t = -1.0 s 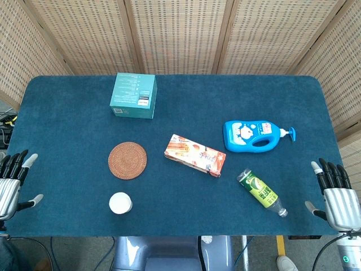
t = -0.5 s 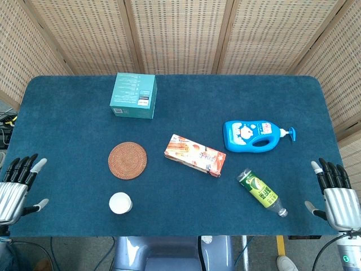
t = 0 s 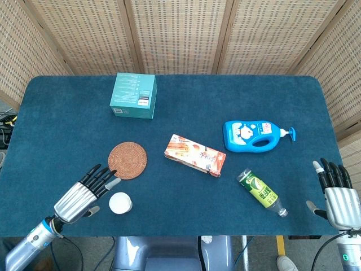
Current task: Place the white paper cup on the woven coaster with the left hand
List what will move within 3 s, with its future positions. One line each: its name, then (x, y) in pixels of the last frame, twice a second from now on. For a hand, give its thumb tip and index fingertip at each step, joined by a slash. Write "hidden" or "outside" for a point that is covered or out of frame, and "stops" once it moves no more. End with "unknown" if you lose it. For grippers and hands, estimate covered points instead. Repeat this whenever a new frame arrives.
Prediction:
white paper cup: (121, 203) (121, 203) (118, 202) (114, 178) (118, 159) (121, 157) (123, 157)
left robot hand: (99, 208)/(120, 180) (112, 213)/(138, 189) (115, 213)/(138, 193) (114, 187)/(128, 164) (120, 167)/(131, 144) (123, 165)/(134, 142) (124, 166)/(139, 136)
right robot hand: (307, 202)/(314, 162) (310, 201)/(318, 162) (311, 201)/(320, 161) (311, 200)/(319, 160) (312, 200)/(321, 160) stops

